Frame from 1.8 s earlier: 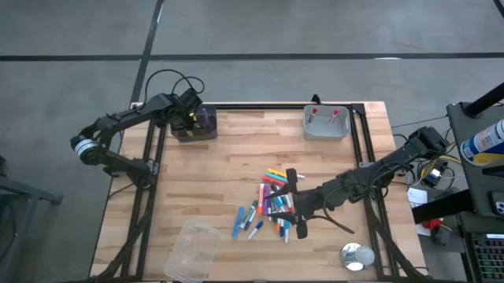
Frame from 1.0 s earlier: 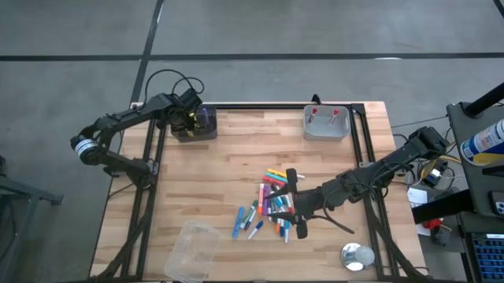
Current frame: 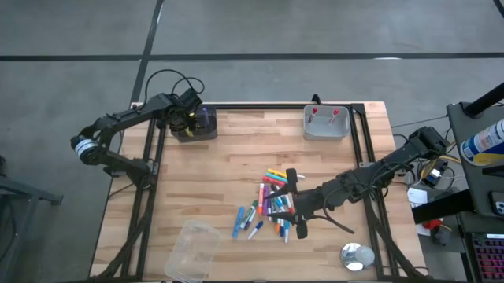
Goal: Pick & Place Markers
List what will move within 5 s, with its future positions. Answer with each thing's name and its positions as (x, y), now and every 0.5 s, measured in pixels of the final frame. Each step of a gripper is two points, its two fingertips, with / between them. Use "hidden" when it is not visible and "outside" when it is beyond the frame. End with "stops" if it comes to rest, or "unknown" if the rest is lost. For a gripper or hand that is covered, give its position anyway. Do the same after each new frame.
robot's left gripper: (184, 128)/(191, 128) (181, 125)/(188, 125) (177, 105)/(185, 105) (200, 120)/(207, 121) (236, 147)/(240, 152) (245, 169)/(248, 176) (240, 182)/(244, 187) (243, 202)/(246, 207) (244, 212)/(247, 217) (242, 217)/(246, 222) (238, 210)/(242, 215)

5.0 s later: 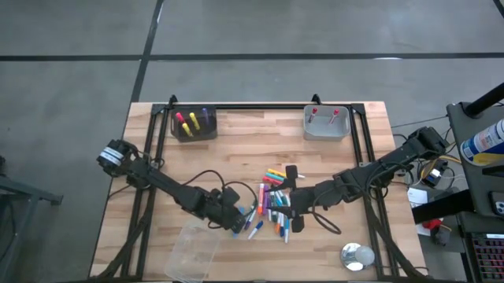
light blue marker: (238, 222) (238, 222) (238, 222) (238, 222) (238, 222) (238, 222) (238, 222) (238, 222) (238, 222) (236, 219) (237, 210)
robot's left gripper: (238, 210)/(242, 215) (242, 207)/(247, 212) (243, 201)/(247, 206) (244, 188)/(249, 194) (239, 208)/(244, 213) (236, 215)/(240, 220) (236, 215)/(241, 220) (239, 211)/(244, 216) (238, 213)/(243, 218) (234, 212)/(237, 215) (238, 200)/(240, 203)
robot's right gripper: (266, 207)/(265, 193) (266, 207)/(265, 193) (265, 199)/(266, 185) (268, 181)/(272, 168) (269, 182)/(273, 168) (269, 182)/(273, 169) (268, 188)/(271, 175) stops

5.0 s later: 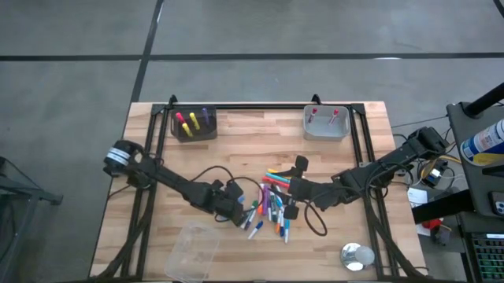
light blue marker: (237, 210) (238, 191) (238, 173) (243, 172) (248, 175) stops
robot's left gripper: (238, 200)/(240, 203) (239, 172)/(241, 175) (240, 160)/(242, 163) (252, 164)/(253, 168) (255, 167)/(255, 172) stops
robot's right gripper: (268, 188)/(272, 175) (269, 189)/(272, 176) (266, 195)/(268, 182) (264, 192)/(266, 178) (264, 196)/(265, 182) (265, 195)/(265, 181) (264, 191)/(264, 177) (263, 188)/(261, 172) (249, 186)/(249, 169) (244, 186)/(244, 173) (244, 183)/(244, 178)

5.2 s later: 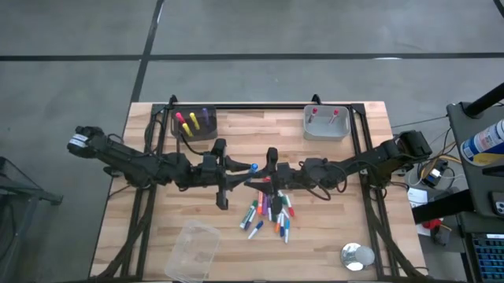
light blue marker: (251, 175) (252, 179) (252, 184) stops
robot's left gripper: (254, 166)/(255, 172) (244, 164)/(245, 170) (224, 162)/(225, 168) (233, 177)/(234, 183) (242, 175)/(243, 181) (246, 179)/(246, 184) (244, 178)/(244, 183) (246, 175)/(247, 180) (242, 174)/(243, 180) (239, 170)/(241, 182) (245, 173)/(247, 185)
robot's right gripper: (244, 182)/(244, 178) (244, 185)/(244, 180) (250, 192)/(250, 188) (260, 192)/(260, 188) stops

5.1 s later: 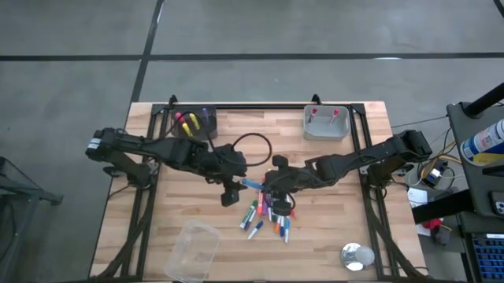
light blue marker: (254, 185) (254, 184) (254, 184) (254, 184) (254, 184) (254, 184) (254, 184) (249, 183) (237, 178) (225, 163) hidden
robot's left gripper: (245, 174)/(247, 186) (246, 175)/(248, 186) (245, 175)/(247, 185) (247, 175)/(249, 185) (247, 177)/(248, 184) (246, 178)/(247, 183) (247, 178)/(247, 183) (245, 178)/(245, 183) (234, 175)/(235, 179) (221, 156)/(223, 159) (207, 128)/(209, 131)

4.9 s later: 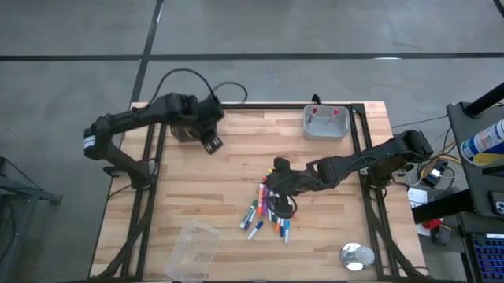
light blue marker: hidden hidden hidden (190, 97) (192, 98) (194, 100) (194, 103) (195, 106) (196, 109) stops
robot's left gripper: (208, 133)/(211, 136) (200, 118)/(203, 120) (196, 111)/(199, 114) (184, 100)/(188, 101) (187, 96)/(190, 97) (189, 97)/(193, 98) (189, 100)/(193, 101) (191, 103)/(195, 104) (192, 104)/(196, 105) stops

